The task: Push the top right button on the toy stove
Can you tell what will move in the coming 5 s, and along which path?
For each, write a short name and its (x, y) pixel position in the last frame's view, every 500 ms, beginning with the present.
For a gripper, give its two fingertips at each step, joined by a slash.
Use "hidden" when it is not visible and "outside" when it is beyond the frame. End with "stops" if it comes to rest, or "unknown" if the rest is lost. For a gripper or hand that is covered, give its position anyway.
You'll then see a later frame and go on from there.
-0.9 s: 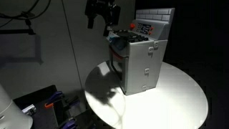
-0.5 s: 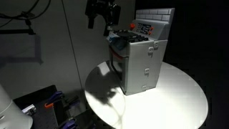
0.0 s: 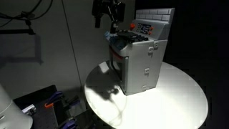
black robot gripper: (97, 28)/(112, 33) (111, 27)/(124, 32) (124, 29)/(136, 33) (132, 31)/(144, 34) (134, 32)/(145, 35) (136, 33)/(147, 36) (140, 33)/(149, 38) (143, 32)/(149, 38) (146, 30)/(151, 38) (149, 30)/(153, 38) (149, 30)/(153, 38)

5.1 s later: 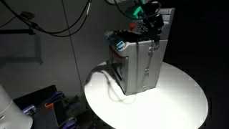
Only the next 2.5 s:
black robot gripper: (149, 30)/(153, 38) (151, 30)/(155, 39) (149, 30)/(153, 38) (141, 30)/(148, 36) (130, 28)/(139, 29) (118, 22)/(127, 23)

